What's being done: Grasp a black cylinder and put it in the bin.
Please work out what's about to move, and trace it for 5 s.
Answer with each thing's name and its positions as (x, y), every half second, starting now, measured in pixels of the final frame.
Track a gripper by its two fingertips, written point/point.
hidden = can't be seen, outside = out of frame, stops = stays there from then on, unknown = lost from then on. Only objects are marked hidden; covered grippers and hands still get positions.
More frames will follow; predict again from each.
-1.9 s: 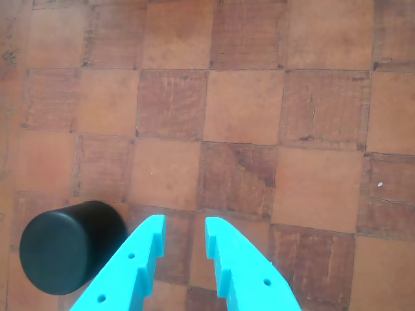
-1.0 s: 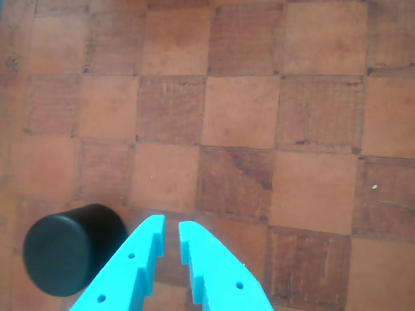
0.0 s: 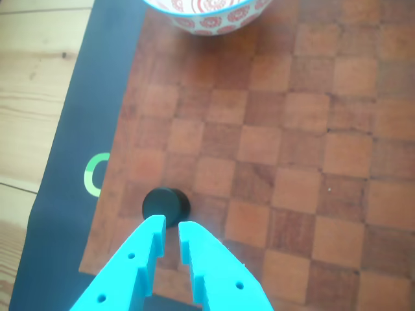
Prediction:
black cylinder: (166, 207) (153, 181) (186, 154) (230, 190) (250, 204) (245, 214) (227, 221) (222, 240) (218, 245) (215, 245) (212, 245)
turquoise gripper: (160, 216)/(184, 222) (160, 216)/(184, 222) (160, 216)/(185, 222) (160, 216)/(285, 225) (160, 216)/(341, 227) (160, 216)/(341, 227) (160, 216)/(333, 225) (160, 216)/(294, 219) (160, 216)/(274, 217) (160, 216)/(265, 216) (160, 216)/(261, 216)

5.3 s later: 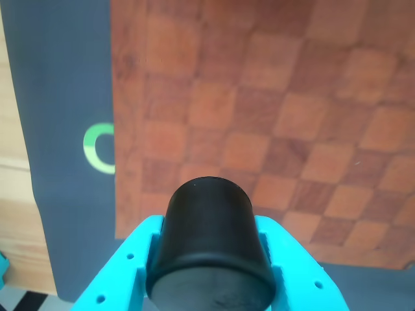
black cylinder: (211, 246) (211, 246) (214, 241) (209, 196) (196, 139) (196, 108) hidden hidden hidden hidden hidden
turquoise gripper: (160, 216)/(258, 216) (160, 216)/(258, 216) (160, 216)/(265, 217) (160, 216)/(290, 219) (160, 216)/(279, 218) (160, 216)/(199, 221) (160, 216)/(184, 222) stops

